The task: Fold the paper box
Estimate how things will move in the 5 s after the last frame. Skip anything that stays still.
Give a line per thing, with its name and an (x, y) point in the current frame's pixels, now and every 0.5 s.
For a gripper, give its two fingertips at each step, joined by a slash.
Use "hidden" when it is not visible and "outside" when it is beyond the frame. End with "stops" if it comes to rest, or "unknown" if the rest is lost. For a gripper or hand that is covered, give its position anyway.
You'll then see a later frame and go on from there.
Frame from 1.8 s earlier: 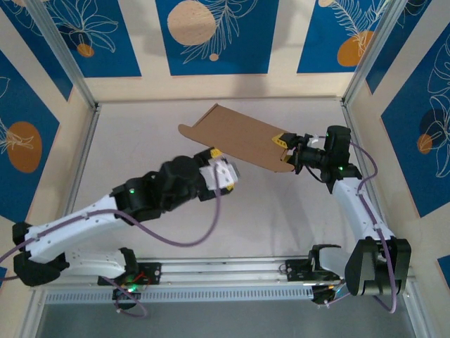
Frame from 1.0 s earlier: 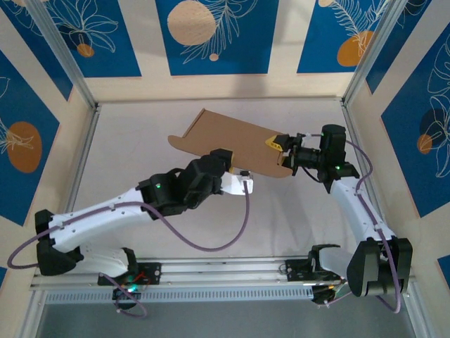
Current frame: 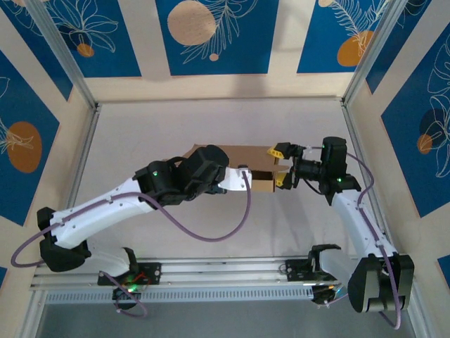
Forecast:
brown cardboard box: (226, 167) (228, 171) (225, 168) (223, 165) (220, 173) (218, 188) (217, 194) (218, 190) (219, 186) stops
robot's left gripper: (228, 165)/(228, 165) (228, 173)/(227, 196) (230, 164)/(230, 188) (233, 160)/(234, 172) (225, 161)/(226, 175) (225, 187)/(225, 199) (226, 189)/(226, 201) (229, 181)/(230, 194) (229, 179)/(231, 190) (229, 178)/(231, 191) (230, 174)/(233, 189)
robot's right gripper: (268, 152)/(267, 173) (267, 158)/(266, 171) (266, 154)/(265, 167) (266, 151)/(264, 165) (277, 144)/(278, 168) (289, 153)/(298, 159) (285, 164)/(290, 162) (274, 157)/(282, 164) (270, 157)/(272, 162) (255, 160)/(256, 165) (256, 170)/(258, 174)

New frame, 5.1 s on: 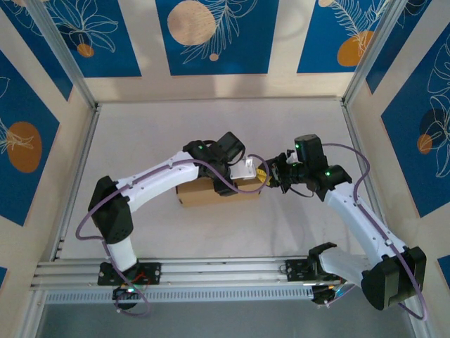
brown cardboard box: (219, 185) (217, 189) (215, 194) (195, 206) (195, 206) (191, 199) (195, 192) (202, 195) (206, 189) (261, 192) (304, 194)
robot's left gripper: (230, 173)/(233, 189) (231, 176)/(235, 192) (224, 173)/(230, 190) (209, 179)/(218, 195) (162, 176)/(180, 179) (177, 175)/(185, 175) (191, 167)/(194, 167) (199, 172)/(204, 172) (199, 174)/(206, 172) (213, 188)/(222, 188) (210, 179)/(221, 177)
robot's right gripper: (257, 171)/(259, 175) (257, 180)/(259, 184) (255, 179)/(257, 183) (255, 178)/(259, 184) (215, 186)/(225, 190) (210, 188)/(225, 194) (209, 179)/(223, 189) (219, 179)/(232, 191) (219, 166)/(232, 177) (195, 149)/(208, 158) (237, 131)/(253, 138)

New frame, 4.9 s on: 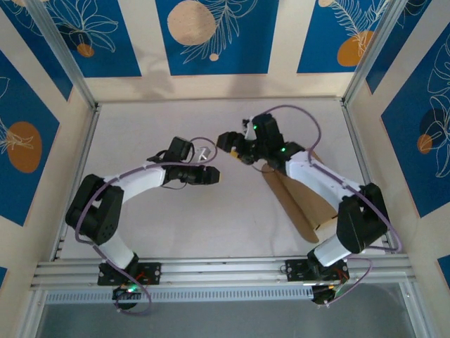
brown cardboard box: (304, 194) (301, 193) (290, 190) (276, 187) (267, 191) (256, 197) (253, 198) (251, 194) (250, 188) (248, 180) (247, 178)
robot's left gripper: (210, 179)/(220, 179) (230, 178)/(239, 175) (232, 179)/(242, 174) (239, 169)/(250, 165) (239, 179)/(250, 174) (235, 177)/(240, 175) (232, 178)/(235, 175) (233, 175)/(235, 172) (220, 174)/(227, 168) (209, 180)/(219, 170) (218, 174)/(225, 163)
robot's right gripper: (218, 144)/(231, 152) (280, 168)/(292, 173) (251, 163)/(261, 171) (280, 149)/(298, 156) (269, 165)/(285, 173) (269, 168)/(284, 180) (265, 166)/(277, 181) (260, 167)/(268, 179) (266, 163)/(272, 171) (265, 159)/(269, 167) (263, 157)/(266, 165)

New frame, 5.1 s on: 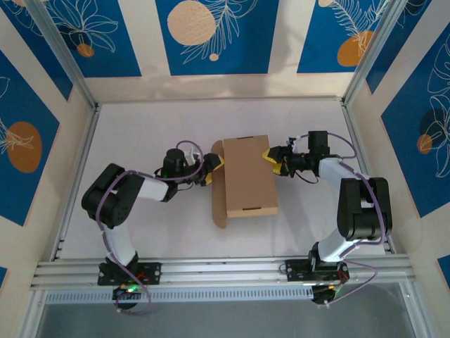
brown cardboard box: (247, 178) (248, 175) (249, 175) (248, 173) (245, 169) (229, 158) (221, 176) (220, 184) (221, 187) stops
robot's left gripper: (219, 173)/(225, 162) (221, 167)/(225, 156) (223, 164)/(225, 153) (228, 162)/(230, 155) (233, 149)/(238, 145) (234, 146)/(242, 154) (231, 170)/(235, 181) (234, 169)/(237, 179) (235, 173)/(238, 183) (236, 177)/(237, 186) (232, 176)/(234, 184)
robot's right gripper: (263, 157)/(266, 165) (264, 154)/(266, 161) (265, 155)/(267, 162) (264, 152)/(266, 159) (268, 149)/(278, 163) (284, 145)/(297, 157) (283, 141)/(289, 157) (276, 139)/(282, 149) (272, 160)/(282, 158) (267, 167)/(276, 156) (262, 171)/(264, 169)

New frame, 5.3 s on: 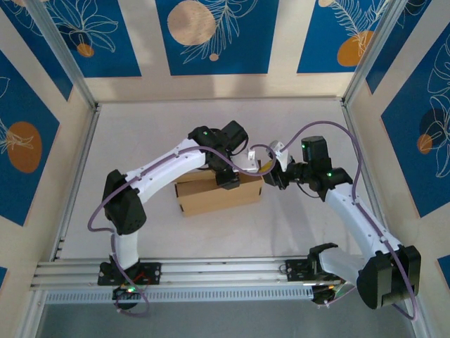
robot's left gripper: (233, 177)/(235, 185) (233, 175)/(235, 184) (234, 175)/(236, 183) (234, 175)/(236, 182) (235, 175)/(238, 182) (236, 175)/(238, 183) (235, 174)/(237, 182) (234, 174)/(236, 182) (233, 173)/(236, 181) (234, 165)/(239, 181) (208, 151)/(221, 167)
robot's right gripper: (259, 173)/(261, 170) (260, 169)/(260, 169) (260, 170)/(262, 167) (261, 168)/(262, 166) (261, 165)/(264, 162) (262, 163)/(264, 160) (264, 164)/(264, 163) (262, 164)/(262, 164) stops

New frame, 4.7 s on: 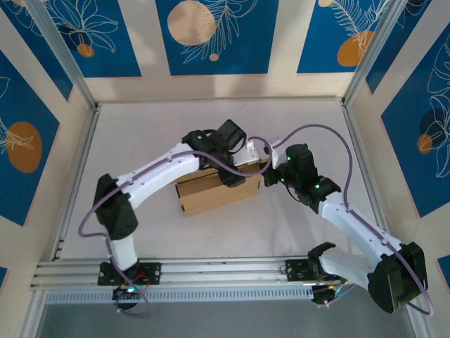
robot's left gripper: (233, 161)/(240, 178) (176, 159)/(192, 171) (169, 182)/(178, 188) (164, 183)/(173, 188) (167, 182)/(173, 187) (174, 184)/(174, 184) (173, 180)/(173, 180) stops

